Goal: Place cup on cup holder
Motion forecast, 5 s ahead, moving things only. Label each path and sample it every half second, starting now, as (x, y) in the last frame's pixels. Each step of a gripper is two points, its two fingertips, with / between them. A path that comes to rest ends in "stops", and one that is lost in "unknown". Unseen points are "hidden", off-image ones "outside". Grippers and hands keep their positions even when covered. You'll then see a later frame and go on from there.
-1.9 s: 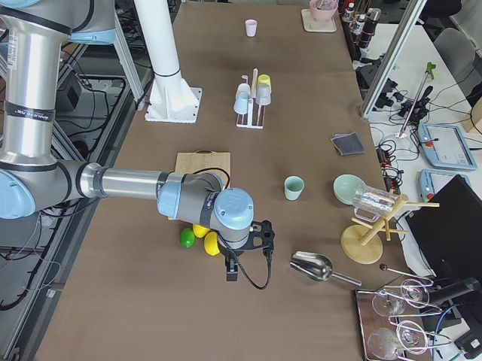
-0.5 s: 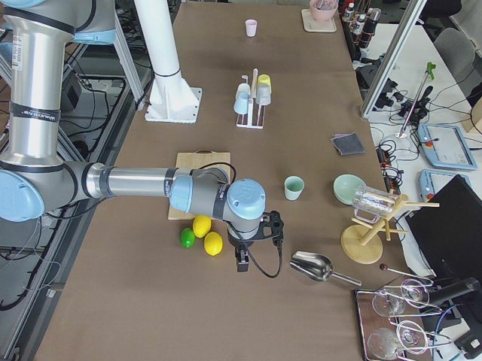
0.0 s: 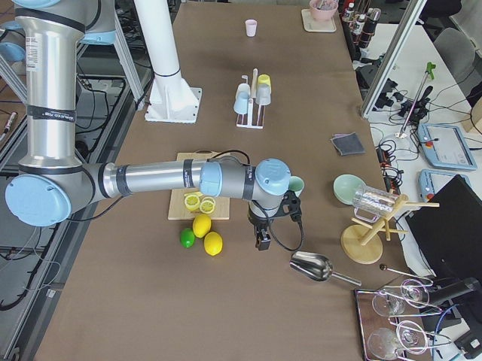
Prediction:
robot's left gripper: outside outside outside outside (271, 1)/(263, 10) (270, 5)/(261, 14) (274, 5)/(262, 13) (274, 12)/(260, 14) (269, 21)/(256, 22) (262, 28)/(249, 29) (259, 29)/(247, 30)
robot's right gripper: (252, 220)/(259, 245) (267, 200)/(276, 222) (276, 186)/(286, 206) (290, 169)/(300, 187) (295, 157)/(307, 172) (299, 157)/(312, 171) (294, 162)/(308, 175) (291, 164)/(307, 176) (288, 166)/(303, 179) (287, 168)/(305, 179) (284, 170)/(303, 180)

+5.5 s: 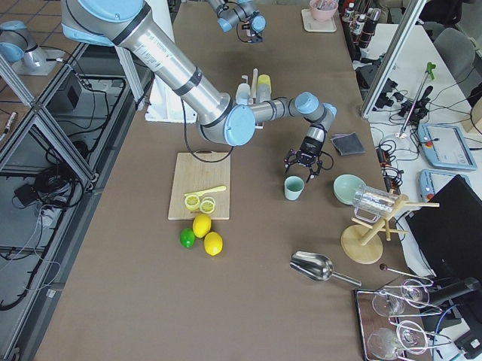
mint green cup: (294, 188) (294, 188) (294, 188) (294, 188) (294, 188) (294, 188) (295, 188) (298, 186) (306, 170) (310, 160) (312, 155)
robot's left gripper: (258, 28)/(246, 30) (257, 26)/(244, 28) (256, 26)/(243, 27) (257, 26)/(244, 27) (256, 26)/(243, 27) (256, 28)/(243, 29) (256, 29)/(244, 30) (255, 28)/(242, 29) (253, 27)/(242, 28) (255, 21)/(246, 22) (273, 7)/(263, 10)
robot's right gripper: (286, 175)/(305, 183) (284, 179)/(304, 187) (283, 183)/(303, 191) (283, 183)/(302, 191) (282, 184)/(302, 192) (282, 186)/(301, 194) (284, 189)/(299, 195) (288, 189)/(303, 194) (297, 174)/(312, 178) (305, 156)/(320, 162) (307, 149)/(319, 157)

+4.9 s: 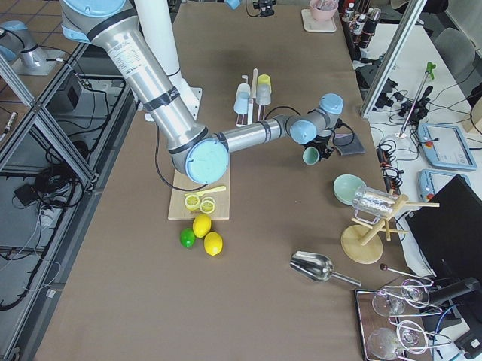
mint green cup: (312, 155) hidden hidden hidden hidden (285, 78) (280, 80) (273, 82) (268, 83) (264, 85) (264, 87)
pink cup: hidden hidden hidden (287, 4) (287, 8) (287, 11) (284, 15) (275, 18) (264, 21) (252, 28) (249, 40)
robot's left gripper: (270, 9)/(260, 11) outside/(274, 3) outside/(278, 4) (292, 7)/(281, 12) (293, 13)/(282, 17) (293, 16)/(283, 22) (291, 20)/(280, 26) (283, 25)/(271, 30) (272, 27)/(260, 32) (259, 33)/(246, 37) (255, 48)/(242, 51)
robot's right gripper: (306, 152)/(319, 159) (311, 128)/(324, 136) (313, 102)/(326, 110) (307, 85)/(320, 92) (292, 78)/(305, 83) (281, 79)/(294, 83) (272, 81)/(285, 84) (265, 84)/(279, 85) (261, 84)/(274, 86) (257, 87)/(271, 88) (256, 89)/(270, 91)

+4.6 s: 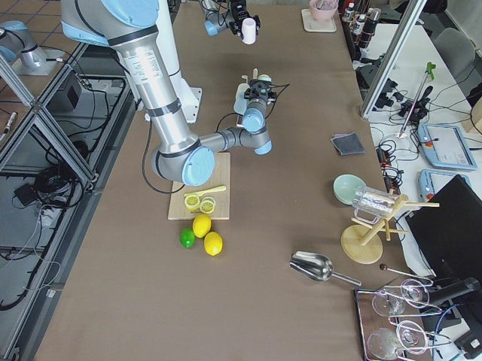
mint green cup: (264, 85) (264, 88) (264, 91) (263, 96) (263, 100) (263, 102) stops
pink cup: (249, 31) (249, 44) (248, 57) (247, 61) (246, 65) (245, 71) (244, 77) (244, 82) stops
robot's left gripper: (257, 36)/(244, 40) (255, 52)/(242, 55) (257, 63)/(244, 67) (254, 69)/(241, 73) (254, 71)/(241, 74) (254, 72)/(241, 75) (255, 71)/(240, 75) (256, 71)/(239, 75) (263, 64)/(246, 69) (281, 55)/(266, 63) (289, 50)/(277, 61)
robot's right gripper: (257, 87)/(270, 89) (256, 90)/(270, 92) (257, 91)/(271, 93) (255, 92)/(273, 95) (260, 100)/(279, 102) (270, 127)/(290, 133) (278, 148)/(296, 160) (284, 168)/(296, 187) (282, 194)/(285, 217) (270, 230)/(267, 255) (265, 243)/(260, 270)

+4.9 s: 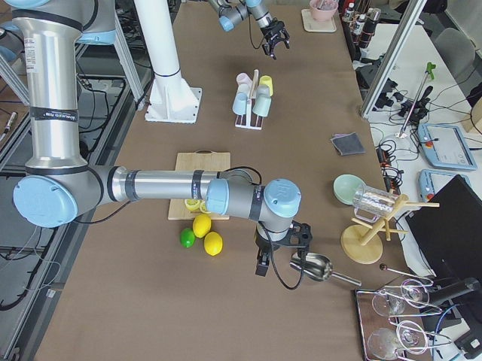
robot's left gripper: (288, 52)/(276, 62) (290, 44)/(280, 56) (291, 33)/(284, 44) (283, 16)/(280, 24) (271, 1)/(272, 7) outside/(265, 4) outside/(257, 5) outside outside stops
robot's right gripper: (265, 243)/(260, 270) (264, 244)/(259, 271) (261, 246)/(255, 274) (255, 244)/(249, 271) (253, 244)/(250, 272) (251, 243)/(248, 272) (250, 245)/(248, 274) (250, 244)/(248, 273) (251, 245)/(249, 273) (250, 247)/(247, 276) (249, 248)/(247, 276)

